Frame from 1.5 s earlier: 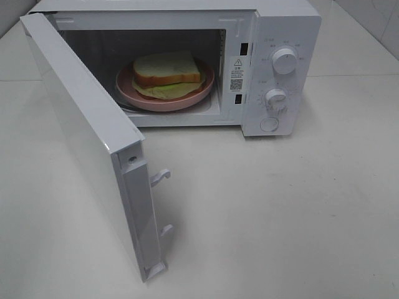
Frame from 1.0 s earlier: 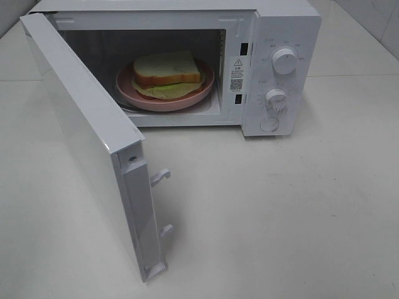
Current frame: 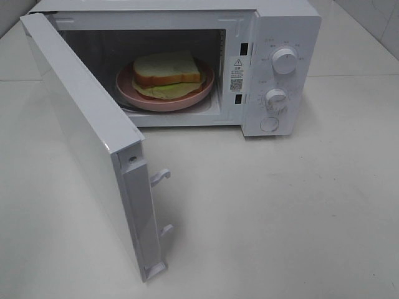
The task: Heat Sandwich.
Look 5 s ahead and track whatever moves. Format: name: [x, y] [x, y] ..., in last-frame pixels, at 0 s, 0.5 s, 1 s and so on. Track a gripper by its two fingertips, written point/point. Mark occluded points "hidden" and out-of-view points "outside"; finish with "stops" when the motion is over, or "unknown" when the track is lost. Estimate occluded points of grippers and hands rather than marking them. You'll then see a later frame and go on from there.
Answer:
white microwave door: [94, 140] [94, 140] [94, 140] [94, 140] [94, 140] [94, 140] [94, 140] [94, 140] [95, 139] [113, 128] [138, 101]
left gripper: outside outside outside outside outside outside outside outside outside [74, 100]/[77, 105] [124, 91]/[128, 95]

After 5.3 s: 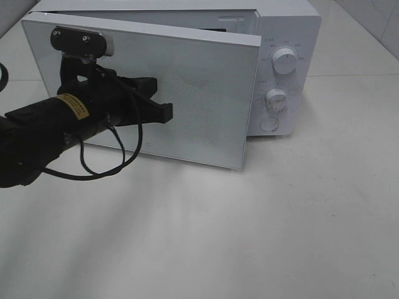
white microwave door: [144, 88] [145, 80] [145, 78] stops
left gripper: [152, 82]/[156, 85] [192, 71]/[196, 74] [208, 68]/[213, 70] [219, 67]/[224, 69] [229, 65]/[235, 68] [218, 72]/[227, 76] [190, 90]/[203, 97] [117, 89]/[129, 96] [33, 83]/[42, 89] outside outside

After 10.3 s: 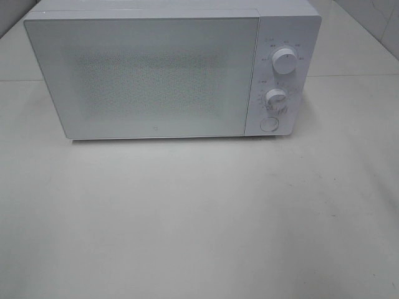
right gripper: outside [375, 76]/[397, 72] [363, 86]/[381, 88] [340, 104]/[362, 108] [321, 118]/[348, 123] [310, 123]/[341, 128] [299, 127]/[334, 132] [283, 118]/[320, 122] [268, 107]/[307, 110] [257, 101]/[298, 102] [263, 100]/[289, 100]

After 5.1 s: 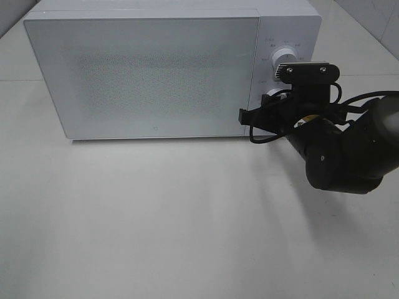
right gripper: [265, 100]/[287, 100] [266, 100]/[286, 100] [266, 98]/[286, 103] [269, 93]/[284, 106] [273, 91]/[280, 108] [278, 90]/[276, 109] [281, 90]/[273, 110] [282, 90]/[272, 110] [282, 90]/[272, 110] [283, 86]/[271, 113] [287, 81]/[272, 117]

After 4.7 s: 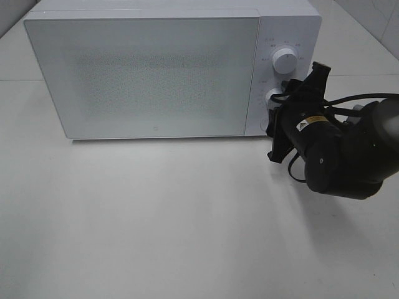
right gripper: [284, 84]/[271, 115] [289, 79]/[273, 119] [297, 83]/[287, 124] [282, 105]/[295, 145] [301, 128]/[308, 162] [329, 149]/[332, 175] [378, 154]/[388, 168] outside outside outside outside

